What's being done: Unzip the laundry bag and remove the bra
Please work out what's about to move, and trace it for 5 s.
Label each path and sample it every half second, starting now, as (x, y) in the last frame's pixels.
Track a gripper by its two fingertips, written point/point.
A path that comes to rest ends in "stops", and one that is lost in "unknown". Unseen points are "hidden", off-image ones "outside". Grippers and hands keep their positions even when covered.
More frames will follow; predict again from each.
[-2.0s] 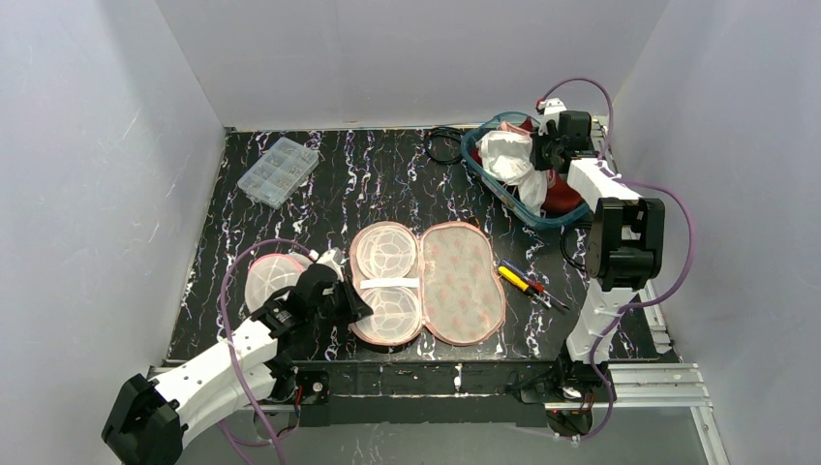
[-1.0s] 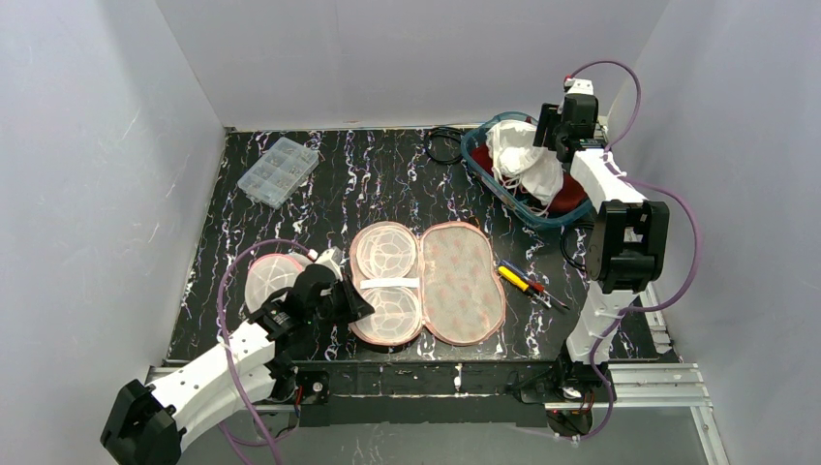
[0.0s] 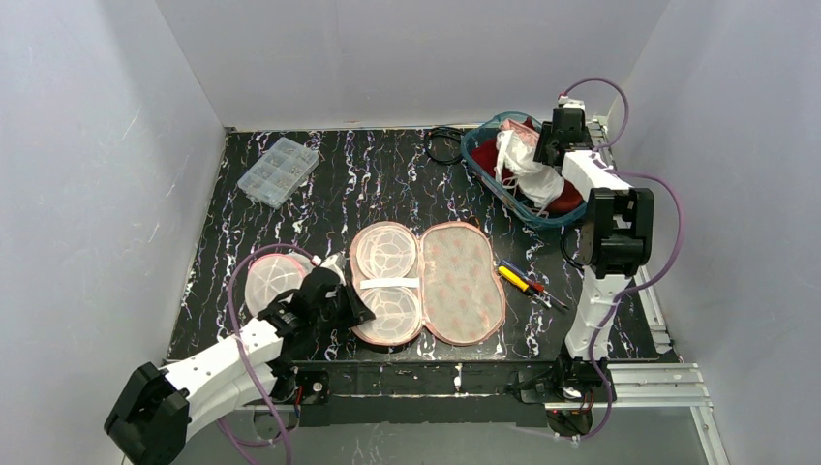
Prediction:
robot's right gripper: (542, 155)/(557, 158) (544, 133)/(565, 139) (505, 118)/(512, 120) (493, 149)/(499, 152) (485, 143)/(499, 147) (537, 180)/(559, 191) (544, 199)/(565, 208) (556, 189)/(558, 190) (572, 188)/(572, 188) (572, 186)/(593, 187) (570, 144)/(575, 146)

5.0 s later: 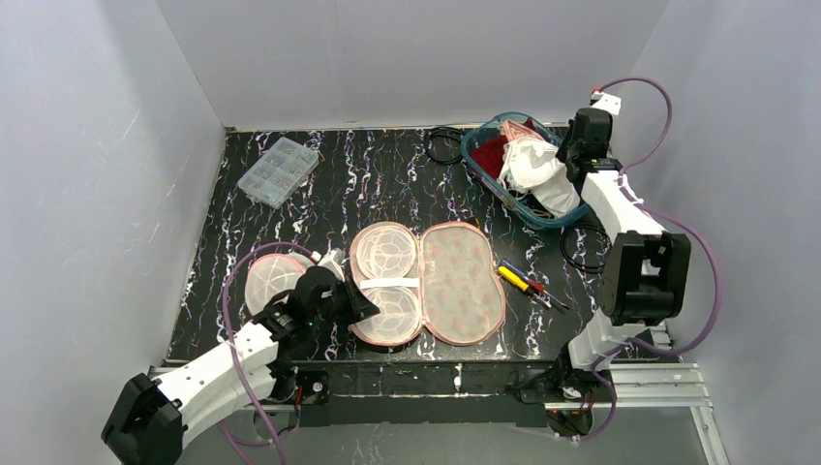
robot's left gripper: (377, 310)/(379, 309) (376, 315)/(378, 315) (378, 312)/(381, 311) (374, 309)/(376, 309) (357, 296)/(363, 295) (329, 298)/(361, 293) (336, 302)/(365, 296) (335, 300)/(364, 294) (341, 297)/(370, 291) (353, 301)/(370, 297) (382, 309)/(390, 308)
robot's right gripper: (567, 147)/(572, 149) (559, 184)/(564, 187) (555, 164)/(569, 172) (524, 143)/(538, 150) (508, 124)/(526, 131) (478, 259)/(499, 261) (498, 300)/(513, 304) (504, 296)/(504, 296) (492, 271)/(492, 271) (479, 270)/(479, 270) (459, 269)/(459, 269)

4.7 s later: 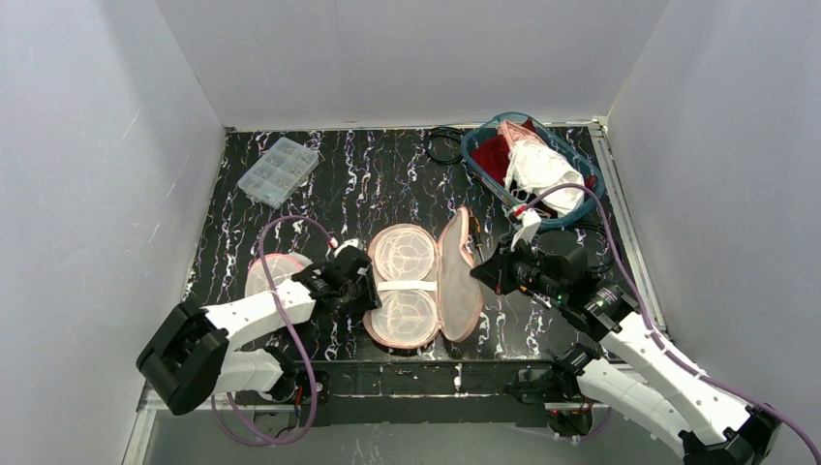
peach patterned laundry bag: (422, 281) (416, 284) (410, 288) stops
robot's left gripper: (368, 306)/(379, 303) (385, 308)/(392, 307) (366, 299)/(389, 295) (347, 302)/(371, 296) (352, 297)/(382, 294) (359, 310)/(386, 308) (358, 305)/(383, 303) (367, 293)/(379, 294) (354, 305)/(360, 305) stops
robot's right gripper: (471, 271)/(471, 271) (440, 271)/(440, 271) (396, 281)/(396, 281) (381, 291)/(400, 278) (432, 288)/(458, 282) (435, 299)/(458, 297) (434, 297)/(459, 294) (438, 300)/(461, 297) (444, 308)/(467, 305) (444, 312)/(465, 313) (428, 305)/(439, 307)

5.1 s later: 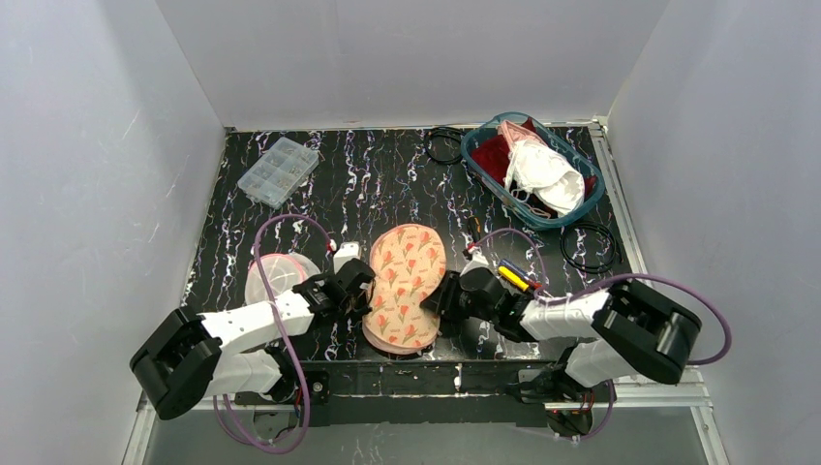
peach patterned laundry bag: (404, 289) (399, 288) (386, 255) (385, 244) (385, 244) (385, 242) (384, 227) (383, 213) stops
robot's left gripper: (362, 303)/(367, 303) (354, 308)/(365, 306) (333, 297)/(361, 293) (322, 301)/(351, 297) (325, 300)/(353, 294) (326, 301)/(353, 294) (323, 306)/(351, 299) (323, 308)/(351, 302) (325, 286)/(357, 281) (315, 281)/(347, 274) (304, 293)/(335, 286)
robot's right gripper: (421, 303)/(432, 305) (417, 301)/(417, 301) (408, 258)/(408, 258) (414, 247)/(439, 226) (429, 277)/(457, 286) (422, 272)/(432, 279) (454, 249)/(454, 249) (439, 206)/(439, 206) (430, 198)/(457, 190) (374, 220)/(390, 218) (372, 240)/(382, 243)

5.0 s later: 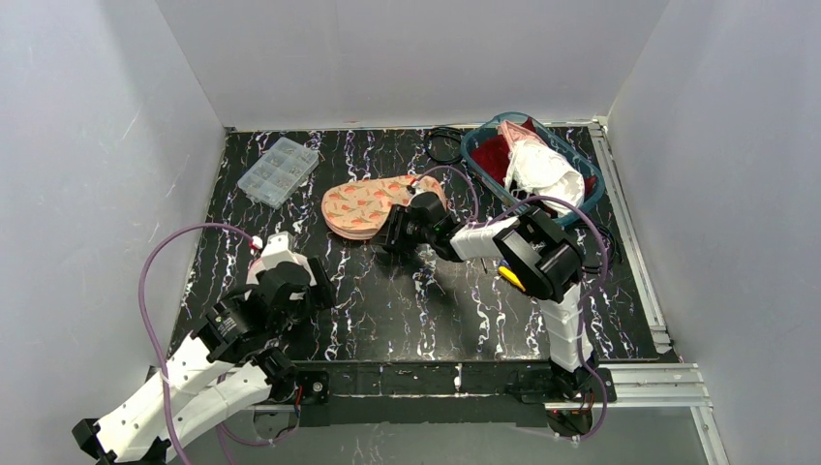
peach patterned laundry bag: (384, 207) (384, 192) (387, 177) stops
round white mesh bag with pink trim: (281, 285) (283, 285) (286, 286) (284, 288) (288, 294) (339, 305) (411, 293) (430, 273) (437, 270) (440, 276) (437, 290)
robot's left gripper: (303, 294)/(334, 286) (288, 300)/(320, 291) (277, 304)/(312, 290) (258, 303)/(289, 287) (253, 309)/(284, 293) (268, 308)/(299, 294) (323, 310)/(353, 302) (345, 287)/(376, 287) (384, 239)/(416, 248) (401, 257)/(424, 261) (419, 287)/(427, 288)
robot's right gripper: (372, 239)/(383, 242) (366, 207)/(379, 212) (362, 214)/(383, 218) (308, 265)/(328, 256) (298, 278)/(303, 275) (362, 278)/(362, 278) (437, 290)/(437, 290) (451, 285)/(474, 280) (450, 297)/(470, 294) stops

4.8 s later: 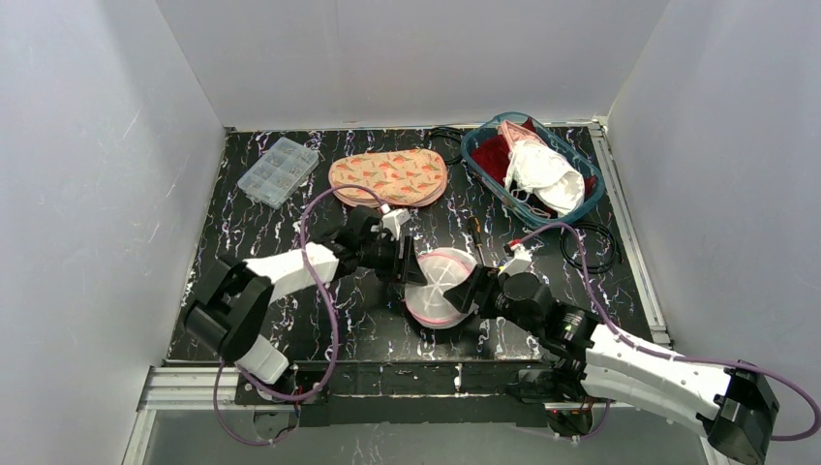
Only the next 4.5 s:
round white mesh bag with pink trim: (441, 288) (429, 295) (412, 290) (404, 289) (404, 285) (404, 297) (405, 302) (397, 301) (386, 302) (376, 303)
robot's left gripper: (414, 282)/(426, 283) (409, 305)/(414, 305) (399, 285)/(400, 284) (395, 281)/(396, 279) (396, 284)/(398, 283) (372, 306)/(394, 292) (387, 300)/(395, 296) (388, 293)/(389, 293) (380, 289)/(381, 287) (373, 283)/(375, 281)
robot's right gripper: (445, 293)/(469, 295) (433, 299)/(459, 294) (434, 284)/(455, 280) (427, 283)/(440, 292) (427, 292)/(429, 293) (427, 294)/(427, 294) (428, 305)/(428, 305) (430, 297)/(445, 297) (412, 315)/(427, 311) (398, 295)/(413, 293)

